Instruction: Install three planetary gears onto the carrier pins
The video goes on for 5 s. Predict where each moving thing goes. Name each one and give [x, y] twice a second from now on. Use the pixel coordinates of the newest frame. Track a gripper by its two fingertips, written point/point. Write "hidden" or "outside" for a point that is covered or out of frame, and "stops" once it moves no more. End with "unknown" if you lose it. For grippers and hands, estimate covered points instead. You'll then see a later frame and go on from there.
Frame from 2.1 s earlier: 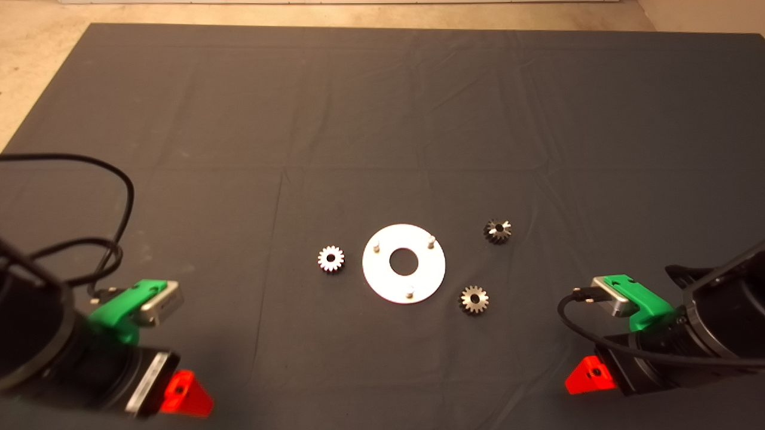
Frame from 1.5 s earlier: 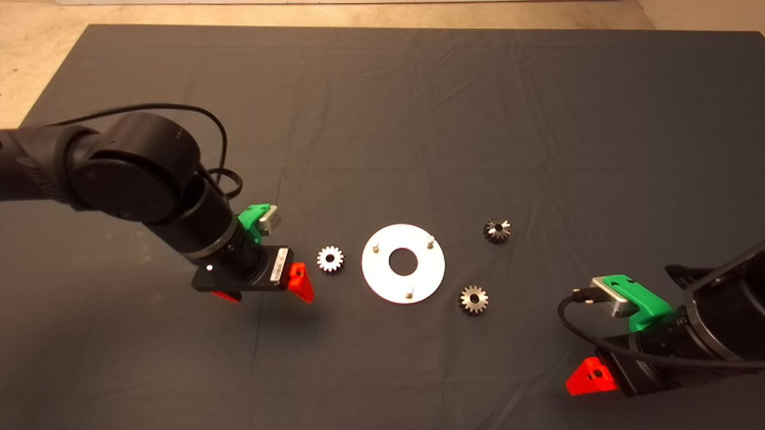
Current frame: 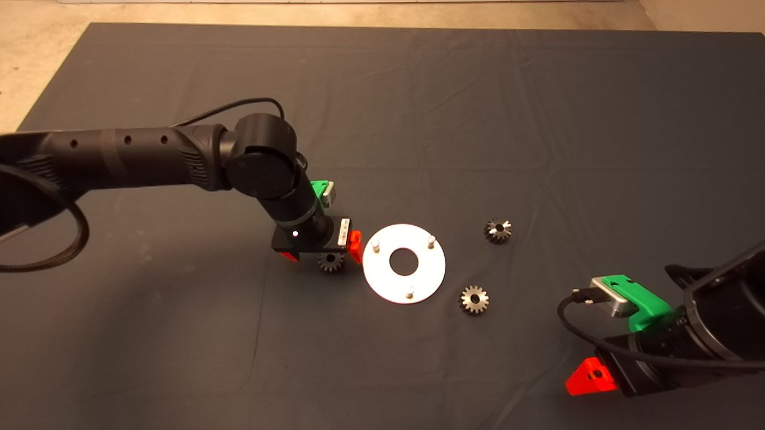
robot's left gripper: [303, 260]/[356, 258] [309, 258]/[361, 257] [299, 258]/[352, 259] [299, 265]/[352, 267] [308, 266]/[361, 270] [313, 266]/[362, 270] [317, 264]/[360, 266] [316, 264]/[352, 267] [318, 264]/[348, 267] stops

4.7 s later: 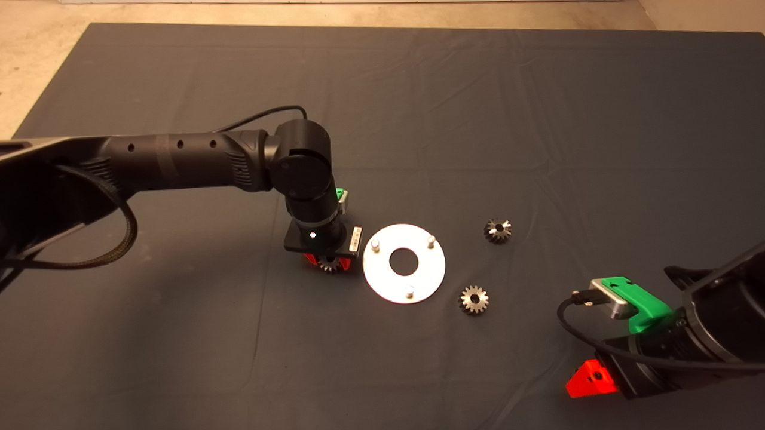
silver planetary gear: [329, 259] [329, 259] [327, 242] [336, 233] [356, 227] [369, 224] [372, 225] [375, 226] [374, 229] [373, 233] [372, 238]
robot's left gripper: [321, 264]/[343, 266] [323, 264]/[342, 266] [323, 252]/[341, 254] [328, 238]/[348, 237] [358, 230]/[378, 230] [376, 231]/[396, 231] [369, 228]/[389, 229] [369, 231]/[389, 231] [369, 232]/[389, 232] [365, 244]/[385, 244] [365, 243]/[385, 243]

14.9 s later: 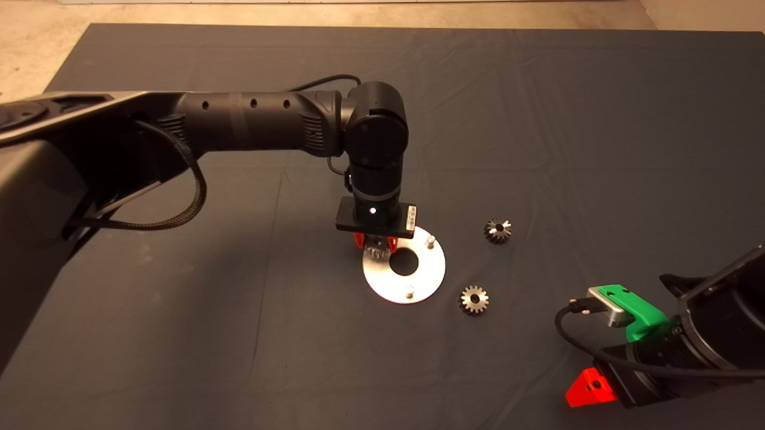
robot's left gripper: [371, 248]/[390, 250] [370, 247]/[389, 249] [368, 245]/[387, 247] [367, 243]/[385, 245] [364, 242]/[382, 244] [363, 242]/[383, 244] [360, 242]/[386, 244] [344, 195]/[382, 200] [284, 282]/[329, 288] [232, 335]/[281, 343] [196, 357]/[247, 361]
robot's right gripper: [576, 401]/[642, 390] [576, 401]/[642, 390] [576, 401]/[642, 390] [576, 401]/[642, 390] [576, 401]/[642, 390] [576, 401]/[642, 390] [568, 371]/[623, 352] [529, 289]/[574, 272] [511, 265]/[552, 246] [499, 248]/[538, 229] [497, 242]/[531, 226]

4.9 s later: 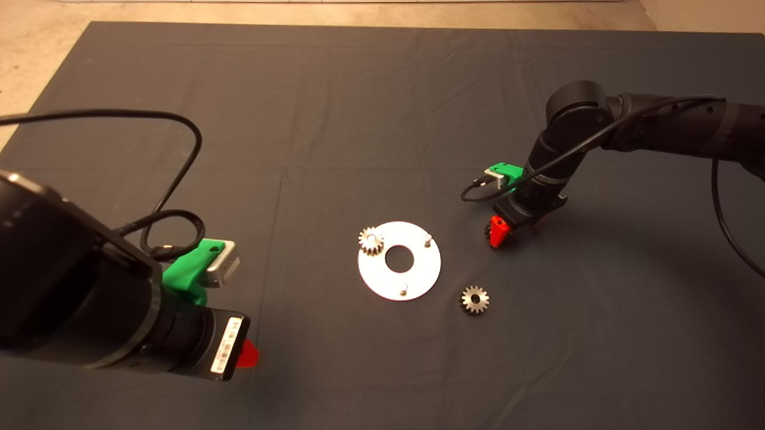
dark metal planetary gear: [497, 231] [497, 231] [497, 231] [497, 231] [497, 231] [497, 231] [497, 231] [495, 229] [474, 210] [455, 190] [455, 193]
robot's left gripper: [196, 356]/[247, 360] [191, 363]/[243, 367] [188, 368]/[241, 372] [185, 373]/[238, 378] [183, 376]/[237, 381] [180, 382]/[234, 387] stops
robot's right gripper: [497, 242]/[532, 225] [494, 242]/[524, 226] [494, 242]/[519, 227] [496, 243]/[516, 228] [497, 241]/[514, 227] [497, 240]/[512, 228] [498, 239]/[510, 228] [495, 238]/[506, 228] [477, 204]/[487, 193] [459, 187]/[470, 175] [457, 199]/[467, 186]

